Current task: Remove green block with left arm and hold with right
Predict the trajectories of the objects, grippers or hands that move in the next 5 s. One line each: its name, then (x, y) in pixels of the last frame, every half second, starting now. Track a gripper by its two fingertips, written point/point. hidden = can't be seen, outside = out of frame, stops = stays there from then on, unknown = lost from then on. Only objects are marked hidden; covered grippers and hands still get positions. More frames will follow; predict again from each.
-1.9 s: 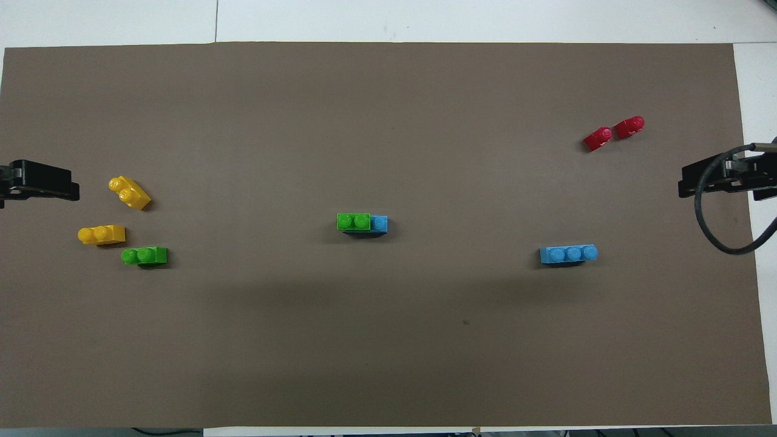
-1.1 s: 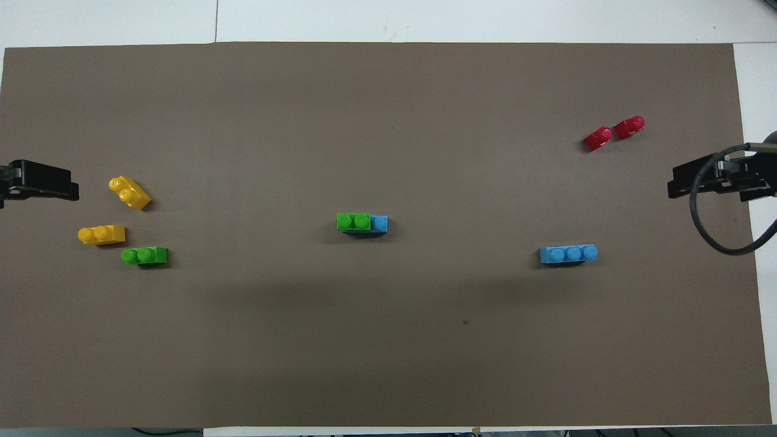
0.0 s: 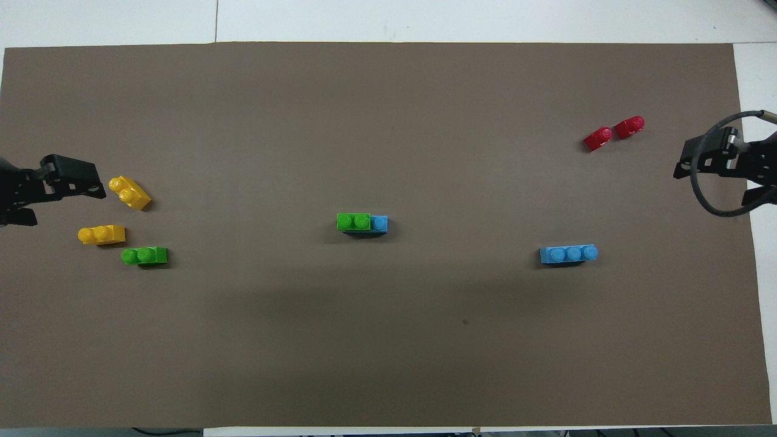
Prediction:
robot's left gripper: (99, 189)/(34, 216) (171, 181)/(133, 236) (215, 201)/(193, 262) (257, 200)/(251, 259) (306, 200)/(308, 253) (308, 189)/(317, 238) (316, 185)/(326, 231) (331, 194)/(340, 239) (340, 203)/(349, 246) stops
robot's right gripper: (743, 198)/(679, 171) (653, 225)/(615, 174) (559, 243)/(538, 189) (491, 232)/(487, 180) (459, 241)/(457, 191) (426, 242)/(427, 195) (406, 242)/(410, 197) (399, 248)/(401, 204) (391, 248)/(393, 205) (386, 250)/(388, 207) (381, 250)/(382, 208)

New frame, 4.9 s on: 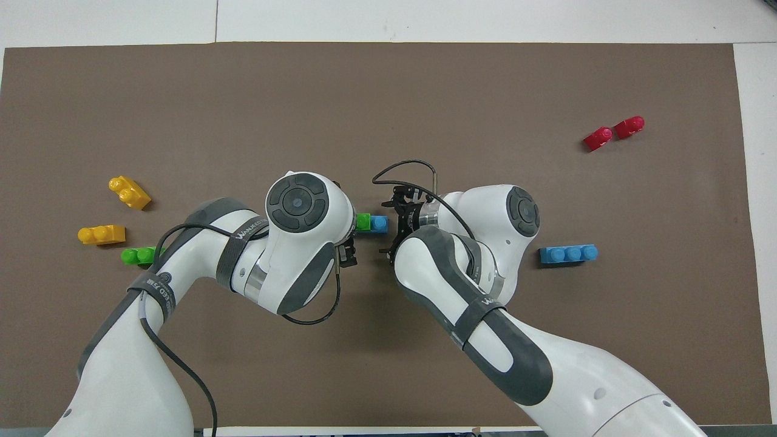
green block: (353, 222) (353, 222) (353, 222) (353, 222) (353, 222) (336, 204) (305, 194) (256, 201) (226, 206) (193, 205) (185, 204)
long blue block: (363, 225) (363, 225) (363, 225) (363, 225) (363, 225) (363, 225) (389, 211) (468, 188) (518, 181) (551, 193) (556, 197)
robot's left gripper: (339, 204)/(349, 246) (340, 201)/(351, 244) (340, 200)/(351, 243) (342, 207)/(350, 237) (345, 214)/(350, 231) (329, 197)/(334, 214) (295, 188)/(300, 206) (246, 187)/(243, 205) (205, 198)/(197, 214) (184, 192)/(176, 206) (185, 190)/(176, 204)
robot's right gripper: (382, 249)/(383, 207) (378, 248)/(377, 213) (378, 237)/(378, 220) (379, 235)/(378, 220) (379, 231)/(378, 215) (379, 231)/(378, 216) (390, 226)/(389, 211) (494, 186)/(491, 170) (551, 191)/(548, 175) (570, 200)/(567, 185) (570, 204)/(568, 189)

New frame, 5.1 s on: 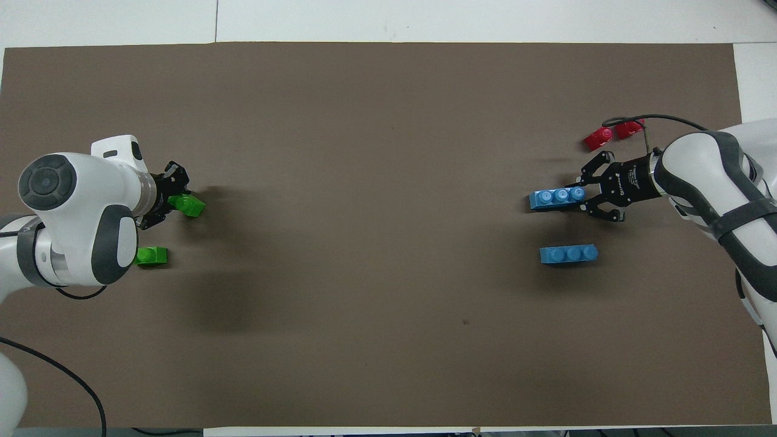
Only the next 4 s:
robot's left gripper: (184, 189)/(175, 203) (181, 188)/(172, 201) (181, 177)/(160, 206) (165, 156)/(136, 191) (135, 144)/(87, 168) (101, 157)/(39, 169) (70, 197)/outside (77, 207)/(6, 214) (79, 199)/(11, 207)
robot's right gripper: (570, 204)/(568, 189) (570, 209)/(565, 182) (583, 213)/(575, 171) (617, 215)/(601, 163) (661, 206)/(625, 162) (709, 182)/(652, 163) (720, 183)/(655, 181) (728, 188)/(662, 190) (738, 189)/(670, 192)

